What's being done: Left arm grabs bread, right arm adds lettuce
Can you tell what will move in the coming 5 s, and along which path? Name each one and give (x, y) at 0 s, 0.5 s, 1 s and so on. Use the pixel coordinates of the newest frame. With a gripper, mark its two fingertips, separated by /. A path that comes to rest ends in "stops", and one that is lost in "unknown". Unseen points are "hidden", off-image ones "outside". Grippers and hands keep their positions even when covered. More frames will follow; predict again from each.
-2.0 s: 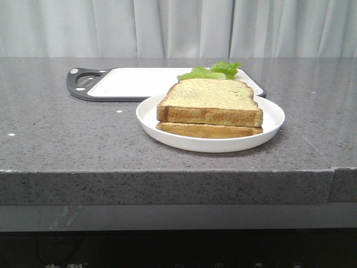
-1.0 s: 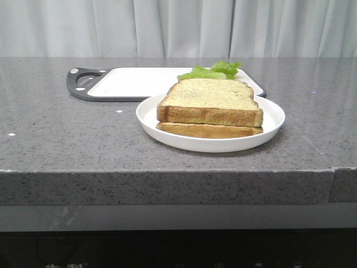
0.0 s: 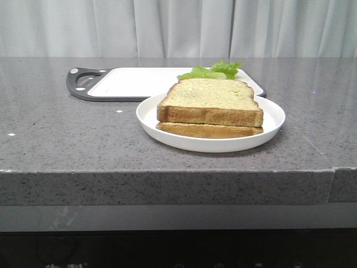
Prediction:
slice of bread: (210, 102) (210, 102) (210, 102) (210, 102) (210, 102) (210, 102) (210, 102) (211, 99) (172, 74) (69, 21) (37, 29)
robot's left gripper: outside outside outside outside (143, 49)/(171, 44) (163, 93)/(190, 88) (171, 98)/(196, 91) (182, 95)/(186, 94) (164, 5)/(165, 4) outside outside
robot's right gripper: outside outside outside outside outside outside outside outside outside outside (268, 20)/(291, 34)

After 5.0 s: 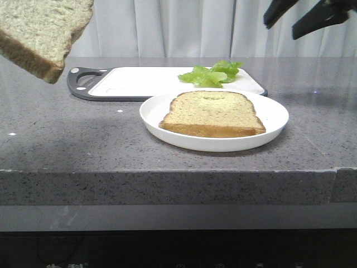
slice of bread: (37, 29) (35, 31) (35, 32) (35, 32) (35, 32) (35, 32) (35, 32) (33, 34) (35, 34) (117, 40) (198, 45)
green lettuce leaf: (211, 74) (211, 74) (209, 74) (199, 72) (202, 1) (195, 2) (202, 49) (199, 90) (204, 100) stops
robot's left gripper: outside outside outside outside outside outside outside outside outside outside (170, 10)/(171, 8)
robot's right gripper: (267, 20)/(291, 34) (236, 50)/(255, 61) (220, 61)/(233, 72) (221, 61)/(222, 62) outside outside (237, 30)/(239, 32) (231, 67)/(235, 72) (251, 62)/(271, 80) outside outside

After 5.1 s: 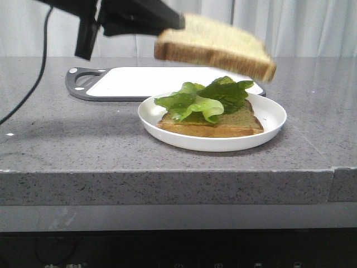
slice of bread: (215, 46) (215, 82) (212, 85) stops
green lettuce leaf: (204, 100) (204, 105) stops
robot's left gripper: (174, 30)/(175, 28) (176, 73)/(179, 68) (154, 70)/(171, 45) outside outside stops

